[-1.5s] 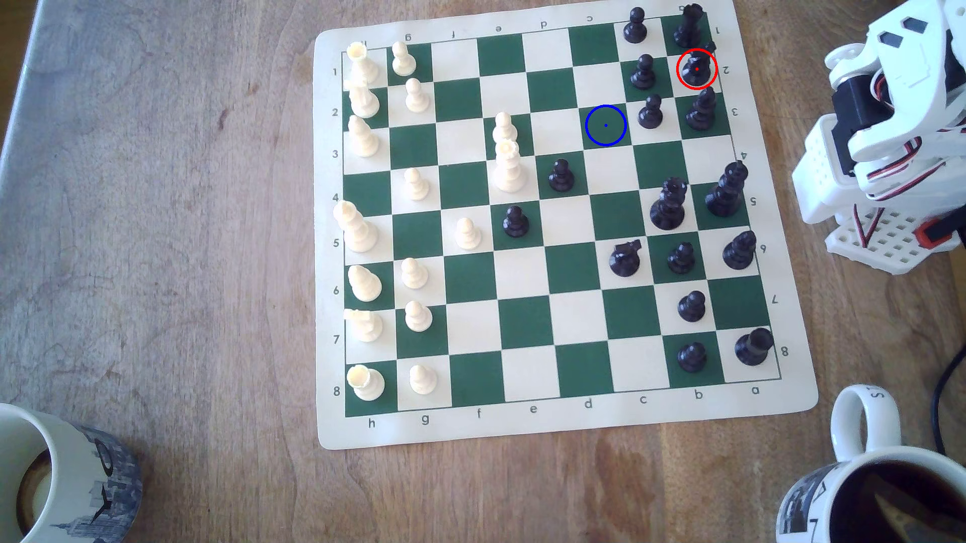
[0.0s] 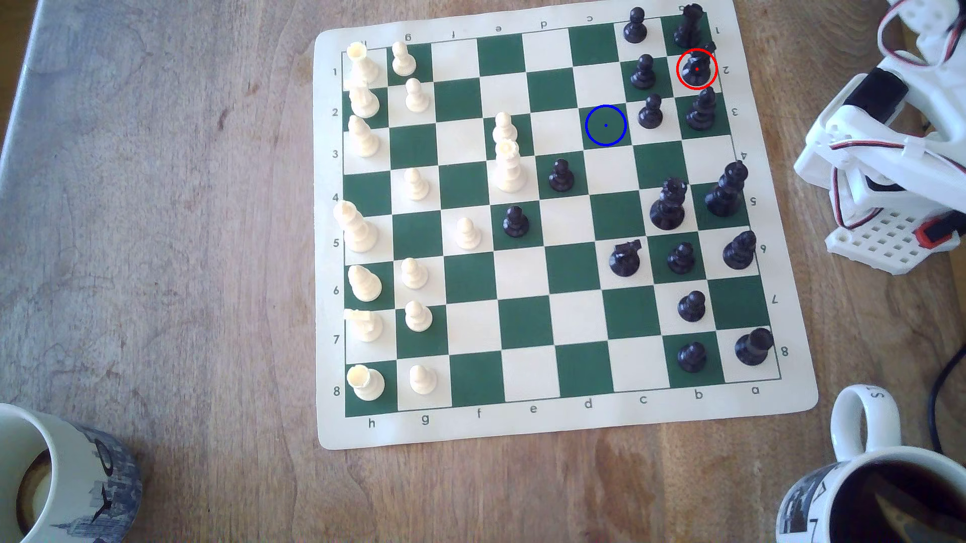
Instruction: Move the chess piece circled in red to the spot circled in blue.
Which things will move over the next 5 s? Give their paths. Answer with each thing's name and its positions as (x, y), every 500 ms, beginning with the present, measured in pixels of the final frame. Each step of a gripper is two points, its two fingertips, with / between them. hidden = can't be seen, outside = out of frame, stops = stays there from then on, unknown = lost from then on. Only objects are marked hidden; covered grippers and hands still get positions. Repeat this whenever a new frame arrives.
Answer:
black chess knight: (696, 66) (696, 66) (696, 66) (696, 66) (696, 66) (696, 66) (696, 66) (696, 66) (696, 66) (691, 63) (662, 48)
gripper: outside outside outside outside (697, 22)/(722, 19) (692, 41)/(713, 38) (689, 48)/(709, 45) (679, 62)/(696, 59) (682, 59)/(698, 57) (691, 67)/(695, 66) (686, 22)/(690, 21)

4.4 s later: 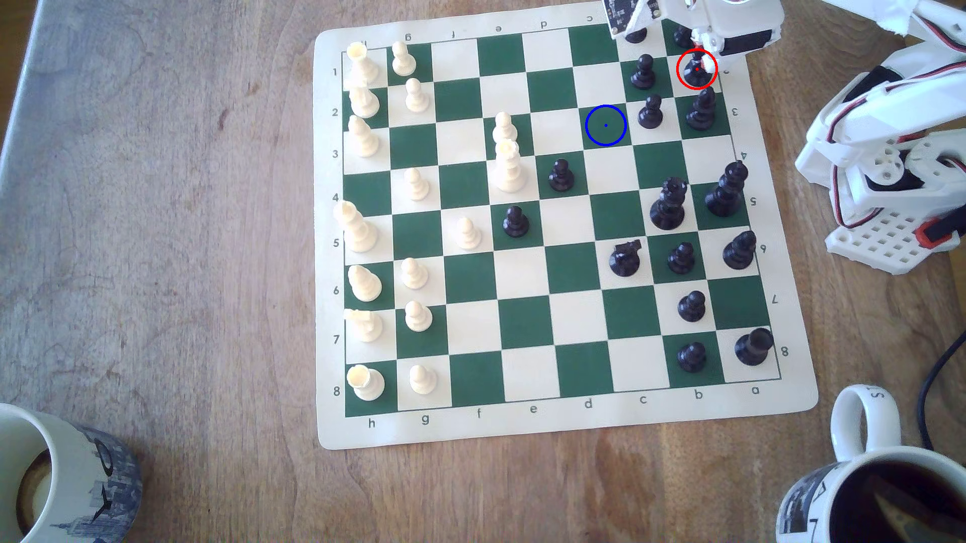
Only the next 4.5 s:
black chess knight: (697, 66) (668, 51) (638, 36) (619, 48) (606, 77) (602, 104) (602, 118) stops
gripper: (689, 65)/(693, 64) (688, 40)/(692, 40) (641, 4)/(645, 4) (609, 59)/(613, 59) (593, 91)/(597, 91) (584, 108)/(588, 109) (587, 124)/(591, 124) (589, 123)/(593, 123) (588, 113)/(621, 114) (591, 77)/(633, 87)

